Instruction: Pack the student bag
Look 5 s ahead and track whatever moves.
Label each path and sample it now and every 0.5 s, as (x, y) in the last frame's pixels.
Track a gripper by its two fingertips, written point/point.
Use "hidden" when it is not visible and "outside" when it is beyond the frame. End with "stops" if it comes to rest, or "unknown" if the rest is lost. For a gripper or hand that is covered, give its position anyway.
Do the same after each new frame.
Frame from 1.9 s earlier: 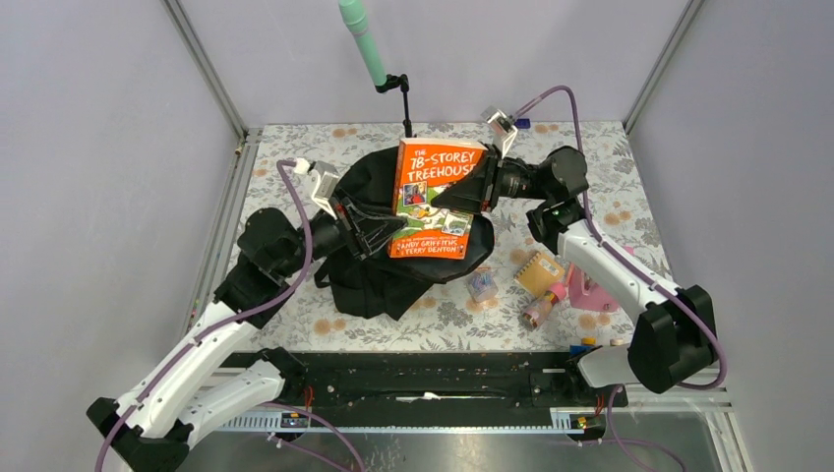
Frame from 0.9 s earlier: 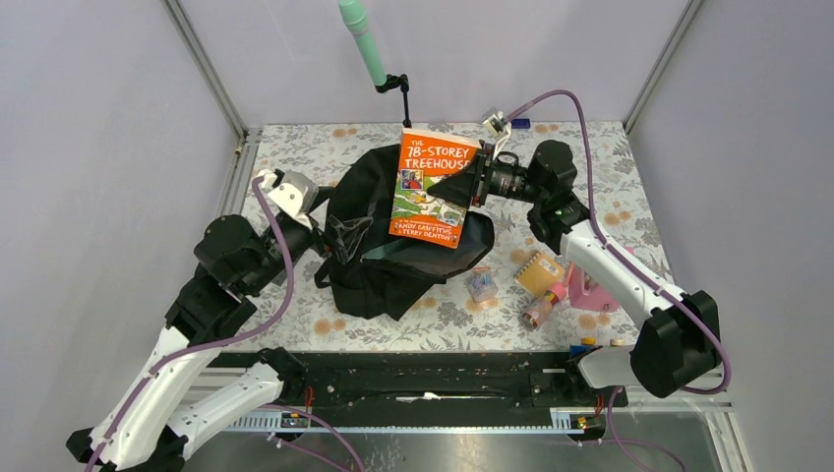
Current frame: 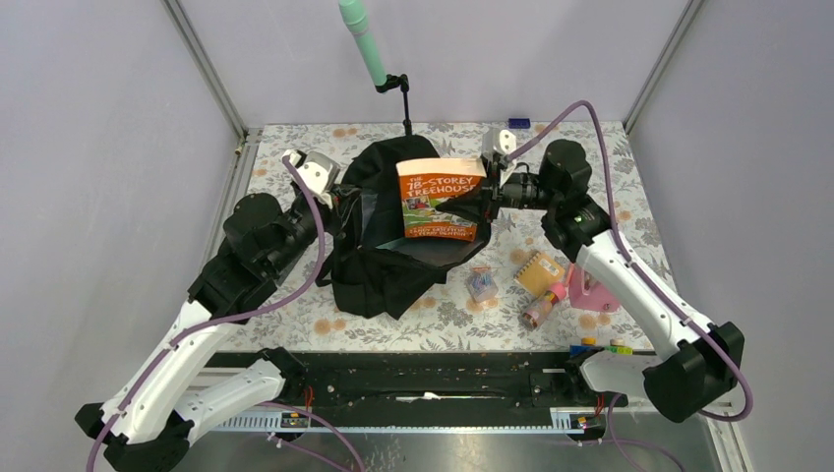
orange paperback book: (440, 200) (408, 215) (418, 225) (413, 221) (417, 222) (433, 245) (427, 251) (423, 256) (420, 256) (451, 257) (468, 258)
black backpack: (401, 228) (401, 228) (405, 232) (405, 234) (407, 235) (414, 241) (420, 241) (424, 242) (425, 242) (457, 253) (475, 256)
small clear plastic box: (482, 284) (482, 284) (482, 284) (482, 284) (482, 284) (482, 284) hidden hidden (496, 306) hidden hidden
robot's left gripper: (361, 188)/(361, 188) (359, 189)/(359, 189) (355, 186)/(355, 187) (354, 192)/(354, 193) (353, 192)/(353, 192) (353, 192)/(353, 192) (355, 194)/(355, 195) (355, 193)/(355, 193) (370, 195)/(371, 195) (358, 193)/(359, 193) (382, 200)/(404, 231)
robot's right gripper: (436, 205)/(437, 194) (408, 223)/(407, 212) (428, 244)/(426, 234) (412, 226)/(411, 216) (416, 226)/(415, 217) (433, 251)/(433, 241) (414, 265)/(412, 255) (417, 254)/(422, 219) (439, 242)/(466, 210) (460, 247)/(488, 224) (451, 245)/(478, 221)

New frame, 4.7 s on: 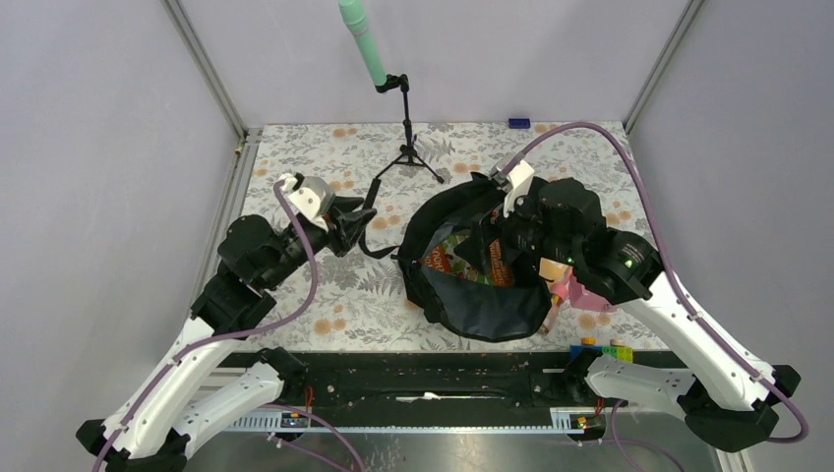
orange paperback book: (468, 258) (469, 258) (470, 258) (445, 252) (421, 252) (416, 252) (416, 251) (410, 254) (412, 257) hidden (408, 253)
black backpack: (474, 258) (476, 254) (478, 250) (448, 242) (421, 238) (414, 235) stops
robot's left gripper: (366, 199)/(376, 209) (413, 205)/(434, 236) (439, 206)/(440, 206) (392, 183)/(393, 183) (363, 183)/(363, 183) (361, 179)/(361, 179) (358, 175)/(358, 175) (355, 173)/(356, 173) (355, 174)/(355, 174) stops
robot's right gripper: (455, 248)/(482, 224) (447, 244)/(474, 219) (447, 264)/(469, 234) (438, 287)/(452, 255) (412, 274)/(424, 247) (392, 293)/(405, 267) (403, 291)/(418, 260) (383, 282)/(399, 251) (395, 301)/(415, 270) (398, 343)/(404, 302) (410, 335)/(415, 287)

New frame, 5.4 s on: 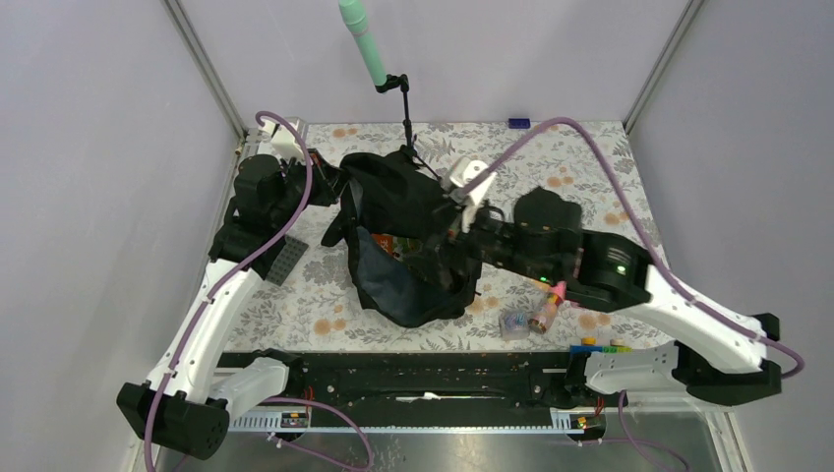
robot's left gripper: (349, 172)/(350, 172) (345, 172)/(346, 172) (323, 176)/(355, 184) (294, 225)/(331, 224) (307, 236)/(335, 245) (326, 235)/(343, 244) (341, 240)/(341, 240) (339, 238)/(339, 238) (343, 209)/(343, 209) (351, 196)/(351, 196) (354, 190)/(354, 190)
robot's right gripper: (402, 256)/(430, 214) (352, 318)/(367, 271) (396, 251)/(396, 251) (414, 236)/(414, 236) (416, 242)/(416, 242) (413, 247)/(413, 246) (412, 248)/(412, 248) (408, 244)/(409, 244) (400, 241)/(400, 241) (386, 241)/(398, 218) (380, 237)/(405, 197)

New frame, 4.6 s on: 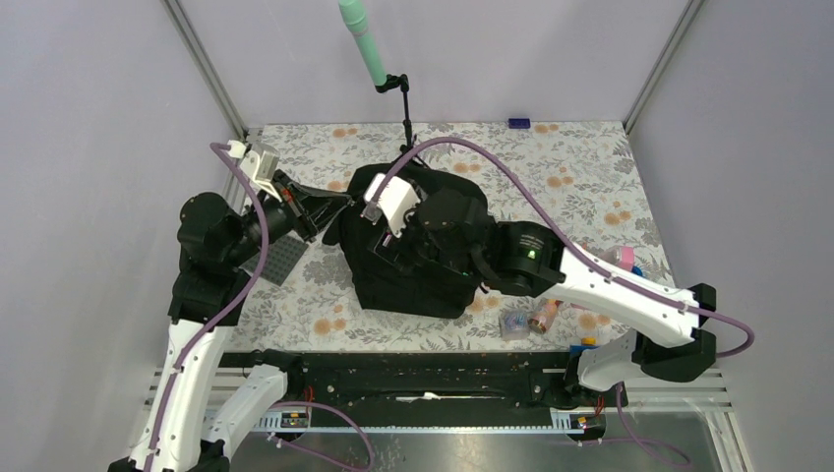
black backpack: (414, 241) (414, 241) (413, 245) (412, 246) (412, 245) (410, 245) (409, 246) (409, 246) (409, 246) (406, 246) (397, 243)
robot's left gripper: (350, 194)/(350, 195) (357, 194)/(357, 194) (358, 207)/(358, 207) (358, 213)/(358, 213) (357, 213)/(357, 213) (313, 202)/(343, 235) (324, 209)/(354, 226) (342, 210)/(367, 225) (364, 220)/(366, 222) (356, 215)/(357, 215) (342, 213)/(342, 213)
robot's right gripper: (381, 242)/(400, 210) (373, 235)/(396, 197) (354, 225)/(369, 199) (351, 218)/(362, 201) (354, 211)/(355, 209) (368, 203)/(368, 203) (368, 205)/(368, 205) (367, 206)/(367, 206) (364, 205)/(364, 205) (366, 200)/(366, 200) (394, 197)/(394, 197)

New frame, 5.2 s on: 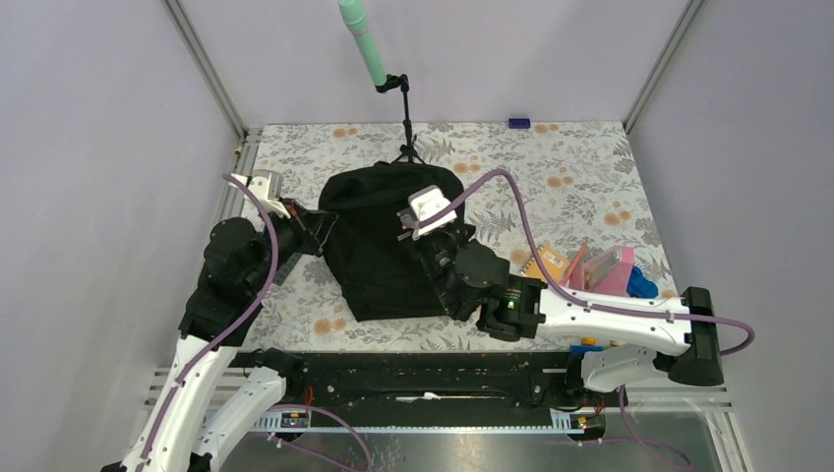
black backpack: (392, 241) (387, 241) (391, 241) (391, 241) (391, 242) (392, 243) (393, 243) (394, 243) (377, 235) stops
robot's left gripper: (334, 212)/(335, 212) (326, 215)/(326, 215) (316, 207)/(352, 231) (378, 190)/(404, 232) (410, 189)/(425, 215) (415, 198)/(415, 198) (415, 196)/(415, 196) (414, 191)/(414, 191) (381, 191)/(382, 191) stops
robot's right gripper: (411, 197)/(411, 197) (443, 202)/(443, 202) (449, 204)/(449, 204) (447, 205)/(447, 205) (446, 205)/(446, 205) (447, 206)/(447, 206) (455, 210)/(455, 210) (454, 222)/(454, 222) (464, 224)/(496, 221) (427, 245)/(447, 233) (430, 226)/(442, 221)

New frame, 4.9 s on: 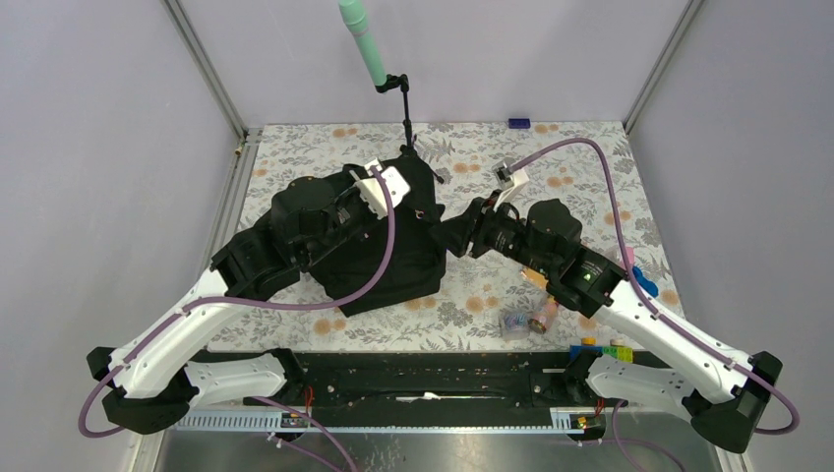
black backpack: (377, 235) (379, 236) (383, 237) (383, 236) (383, 236) (381, 234) (379, 232) (373, 220) stops
robot's left gripper: (387, 191)/(387, 191) (389, 190)/(389, 190) (393, 190)/(393, 190) (391, 187)/(391, 187) (388, 184)/(388, 185) (381, 176)/(382, 177) (380, 170)/(381, 170) (379, 151)/(379, 152) (342, 131)/(389, 160) (318, 179)/(362, 206) (298, 220)/(342, 238)
robot's right gripper: (430, 228)/(443, 222) (434, 223)/(434, 223) (432, 248)/(432, 248) (440, 245)/(440, 245) (449, 249)/(449, 249) (456, 249)/(456, 249) (459, 242)/(459, 242) (455, 212)/(456, 212) (443, 221)/(476, 217) (448, 236)/(480, 229) (388, 309)/(412, 289)

